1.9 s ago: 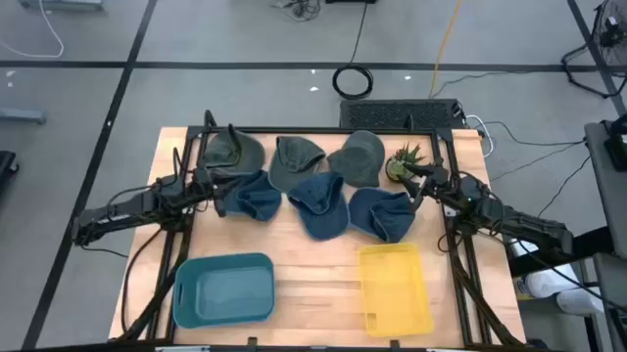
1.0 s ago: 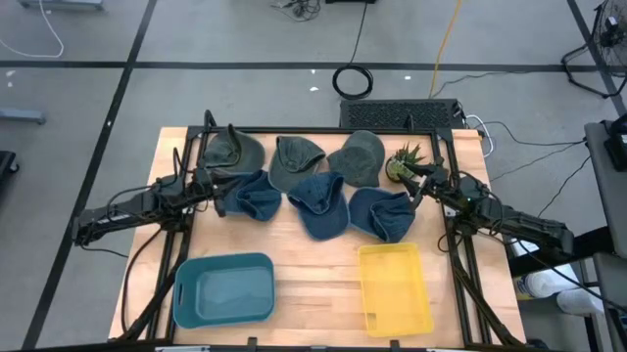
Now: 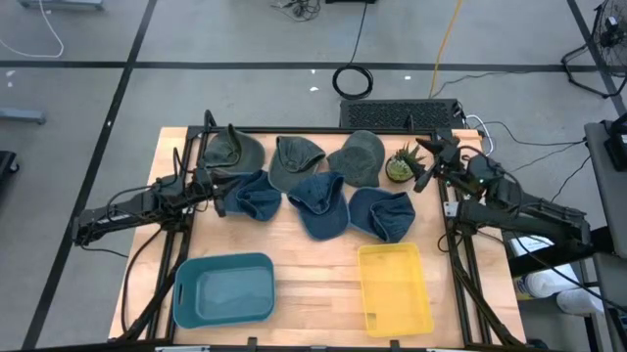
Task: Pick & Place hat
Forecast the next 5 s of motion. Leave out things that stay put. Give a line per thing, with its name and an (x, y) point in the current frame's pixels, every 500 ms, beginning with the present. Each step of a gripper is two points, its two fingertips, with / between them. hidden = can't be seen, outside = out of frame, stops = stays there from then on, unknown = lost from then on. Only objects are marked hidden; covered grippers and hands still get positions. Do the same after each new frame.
robot's right gripper: (403, 154)/(416, 139) (409, 146)/(423, 130) (411, 142)/(424, 126) (410, 139)/(422, 126) (398, 153)/(410, 144) (377, 164)/(390, 163) (361, 175)/(374, 179) (357, 168)/(373, 169) (355, 169)/(371, 165) (363, 183)/(375, 170) (369, 197)/(374, 180)

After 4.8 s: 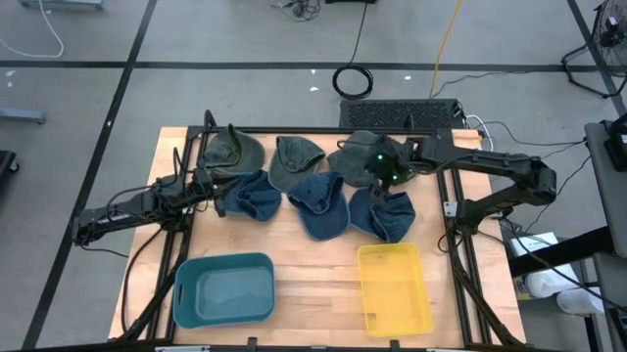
navy blue baseball cap: (382, 214) (382, 214) (382, 214) (382, 214) (382, 215) (382, 217) (383, 213) (386, 201) (382, 194) (370, 184) (354, 172)
robot's right gripper: (367, 194)/(374, 178) (369, 196)/(375, 180) (368, 195)/(375, 180) (363, 201)/(369, 188) (367, 198)/(370, 193) (372, 199)/(372, 199) (376, 188)/(376, 188) (382, 178)/(382, 178) (387, 174)/(387, 174) (377, 165)/(377, 165) (371, 152)/(371, 152)

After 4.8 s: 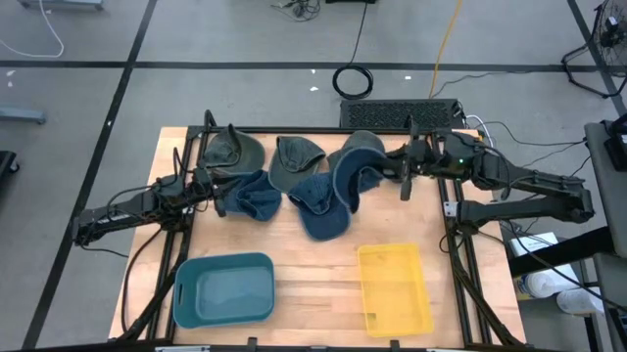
navy blue baseball cap: (360, 176) (347, 167) (334, 157) (332, 153) (317, 163) (304, 177) (296, 190) (298, 193) (313, 206) (323, 203) (315, 204)
robot's left gripper: (239, 177)/(241, 181) (239, 176)/(241, 180) (240, 179)/(241, 180) (239, 177)/(235, 175) (227, 168)/(210, 164) (235, 164)/(218, 163) (267, 165)/(252, 164) (289, 170)/(271, 167) (294, 174)/(278, 170) (299, 187)/(286, 181) (302, 196)/(284, 187)
robot's right gripper: (374, 157)/(374, 157) (364, 141)/(364, 141) (348, 140)/(348, 140) (358, 142)/(358, 142) (347, 154)/(347, 154) (323, 167)/(323, 167) (322, 180)/(322, 180) (320, 184)/(320, 184) (340, 188)/(340, 188) (352, 189)/(352, 189) (343, 192)/(343, 192)

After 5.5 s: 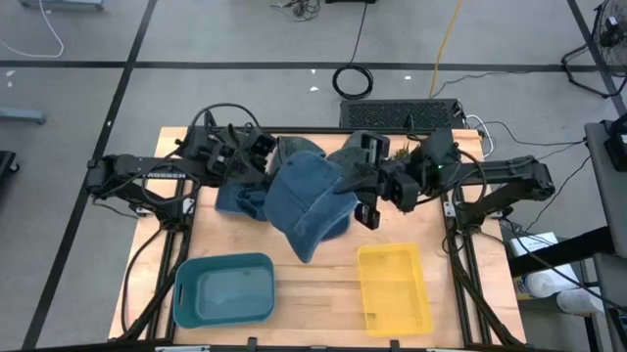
navy blue baseball cap: (309, 202) (307, 202) (305, 201) (286, 185) (265, 162) (256, 164) (246, 165) (244, 173) (247, 183) (245, 205) (243, 230)
robot's left gripper: (288, 192)/(263, 182) (284, 187)/(268, 180) (277, 179)/(277, 179) (266, 166)/(266, 166) (237, 143)/(237, 143) (230, 143)/(230, 143) (230, 151)/(230, 151) (237, 160)/(237, 160) (239, 171)/(239, 171) (240, 196)/(240, 196) (228, 227)/(228, 227)
robot's right gripper: (337, 193)/(337, 193) (337, 193)/(337, 193) (331, 196)/(331, 196) (332, 185)/(331, 178) (345, 161)/(345, 152) (343, 127)/(347, 120) (342, 116)/(344, 110) (341, 115)/(343, 108) (341, 114)/(343, 108) (338, 117)/(340, 110) (334, 129)/(335, 122)

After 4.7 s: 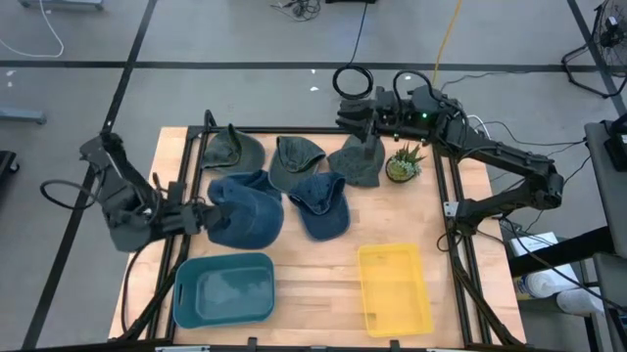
navy blue baseball cap: (245, 214) (242, 240) (239, 266) (238, 276) (238, 281) (235, 282) (233, 284) (234, 285) stops
robot's left gripper: (235, 208)/(235, 208) (226, 243)/(226, 243) (223, 269)/(223, 269) (228, 285)/(228, 285) (237, 282)/(237, 282) (229, 296)/(229, 296) (227, 295)/(227, 295) (229, 296)/(229, 296) (230, 294)/(235, 294) (222, 292)/(236, 293) (228, 269)/(240, 272)
robot's right gripper: (336, 121)/(338, 115) (333, 132)/(334, 125) (331, 142)/(331, 135) (330, 148)/(330, 141) (330, 150)/(330, 143) (330, 150)/(330, 143) (330, 150)/(330, 143) (330, 151)/(330, 143) (331, 156)/(331, 149) (331, 157)/(331, 150) (331, 161)/(331, 154)

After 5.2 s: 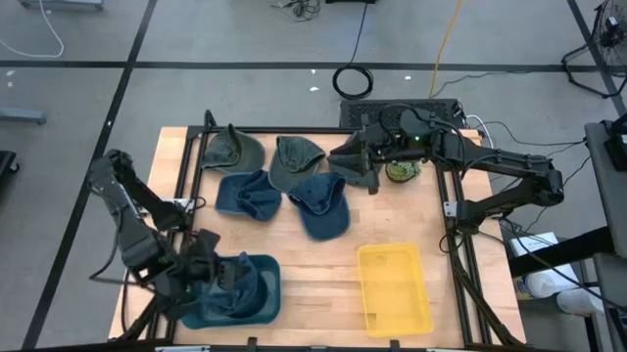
navy blue baseball cap: (235, 289) (235, 289) (235, 289) (235, 289) (228, 293) (221, 301) (226, 298) stops
robot's left gripper: (241, 262)/(252, 268) (266, 258)/(277, 263) (273, 266)/(283, 270) (267, 271)/(271, 272) (230, 282)/(230, 282) (208, 296)/(208, 296) (192, 273)/(192, 273) (205, 259)/(207, 260) (227, 232)/(228, 233) (222, 198)/(233, 202) (220, 182)/(236, 196)
robot's right gripper: (331, 161)/(331, 154) (332, 162)/(331, 154) (332, 162)/(332, 155) (333, 166)/(333, 159) (334, 167)/(333, 160) (334, 167)/(333, 160) (333, 171)/(333, 164) (333, 174)/(333, 167) (334, 176)/(333, 163) (356, 170)/(354, 151) (369, 165)/(365, 148)

